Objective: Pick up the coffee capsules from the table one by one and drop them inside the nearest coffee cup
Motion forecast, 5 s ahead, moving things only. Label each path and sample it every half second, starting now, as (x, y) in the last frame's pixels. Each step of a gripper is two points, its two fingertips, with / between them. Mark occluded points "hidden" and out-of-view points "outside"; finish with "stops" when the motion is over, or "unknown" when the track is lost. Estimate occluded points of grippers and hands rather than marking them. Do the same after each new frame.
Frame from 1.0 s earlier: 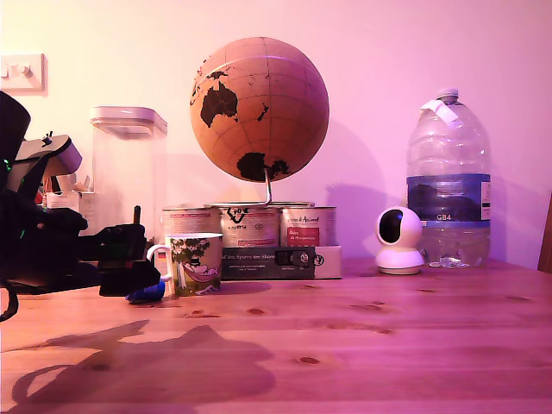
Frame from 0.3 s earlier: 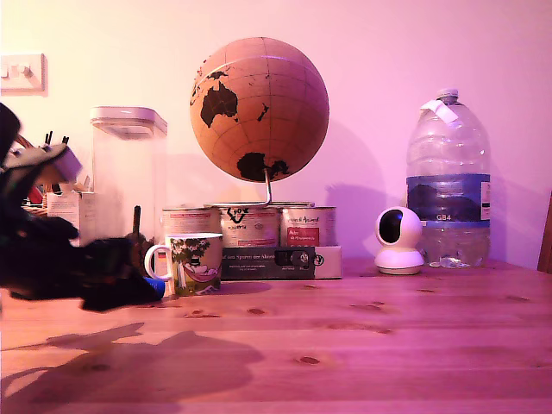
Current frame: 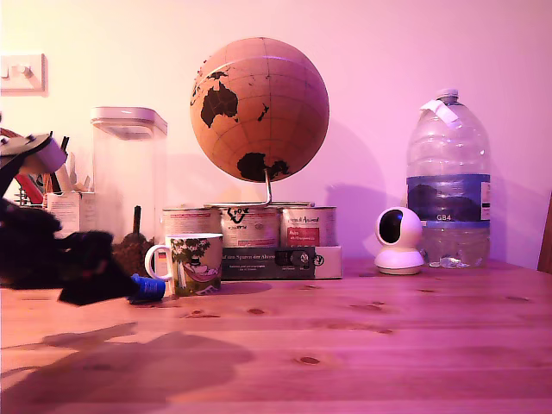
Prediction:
blue coffee capsule: (144, 289) (144, 289) (144, 289) (144, 289) (144, 289) (144, 289) (144, 289) (146, 289) (151, 289) (157, 288) (160, 238)
gripper: (98, 284)/(135, 289) (67, 274)/(104, 277) (55, 262)/(87, 262) (62, 243)/(93, 244) (86, 244)/(114, 245) (106, 250)/(132, 251) (121, 269)/(147, 271) (139, 286)/(161, 289) (141, 291)/(155, 294) (150, 293)/(161, 294) (153, 252)/(163, 252)

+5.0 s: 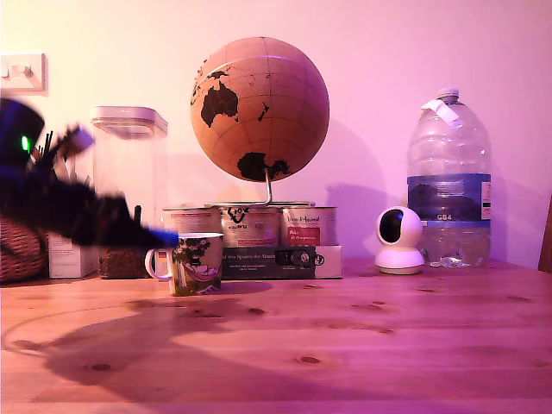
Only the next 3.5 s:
blue coffee capsule: (160, 238) (161, 204) (175, 209) (188, 214) hidden hidden hidden hidden
gripper: (153, 252)/(163, 252) (152, 209)/(165, 209) (173, 184)/(185, 184) (185, 213)/(197, 213) (177, 221)/(194, 224) (172, 220)/(200, 223) (184, 208)/(193, 209) (151, 166)/(151, 166)

